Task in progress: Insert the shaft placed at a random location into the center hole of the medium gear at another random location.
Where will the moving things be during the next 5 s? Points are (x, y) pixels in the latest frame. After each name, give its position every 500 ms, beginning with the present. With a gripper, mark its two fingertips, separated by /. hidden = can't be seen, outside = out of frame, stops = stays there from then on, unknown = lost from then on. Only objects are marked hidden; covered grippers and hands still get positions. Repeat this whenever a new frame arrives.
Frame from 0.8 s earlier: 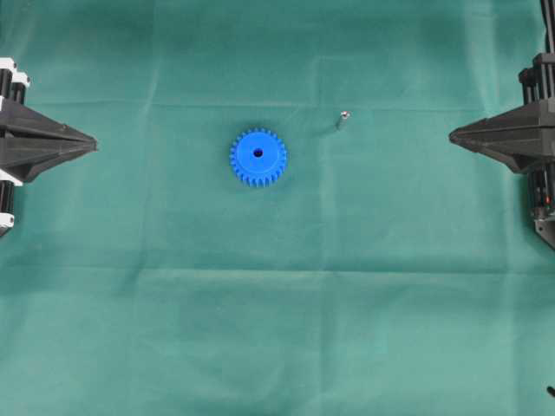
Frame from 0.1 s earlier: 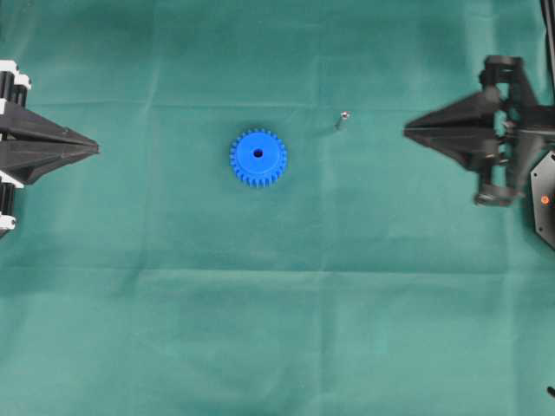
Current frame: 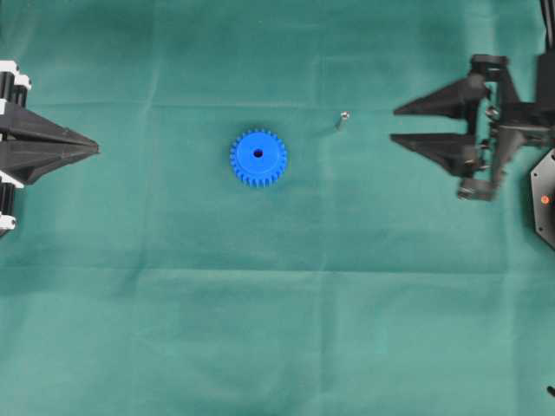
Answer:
small metal shaft: (343, 120) (343, 120) (343, 120) (343, 120) (343, 120) (338, 118) (330, 115) (282, 133) (257, 143) (256, 145) (254, 147)
robot's left gripper: (72, 129)/(71, 135) (75, 131)/(74, 138) (77, 133)/(76, 139) (79, 134)/(78, 140) (79, 134)/(78, 140) (79, 133)/(78, 140) (79, 134)/(78, 140) (81, 135)/(80, 141) stops
robot's right gripper: (384, 142)/(388, 103) (337, 144)/(348, 100) (333, 139)/(346, 98) (338, 120)/(340, 112) (337, 119)/(339, 112) (344, 101)/(347, 94) (333, 106)/(335, 99) (270, 130)/(271, 123) (245, 140)/(246, 132) (245, 141)/(246, 133) (245, 145)/(246, 138)

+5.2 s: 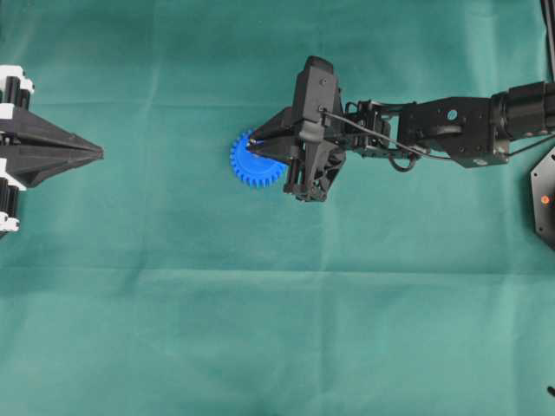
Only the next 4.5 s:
robot's right gripper: (245, 146)/(246, 138) (249, 138)/(251, 131) (248, 141)/(250, 134) (250, 146)/(251, 138) (250, 152)/(252, 145) (250, 153)/(252, 145) (246, 175)/(254, 128) (246, 159)/(255, 105) (271, 160)/(279, 107) (335, 166)/(343, 112)

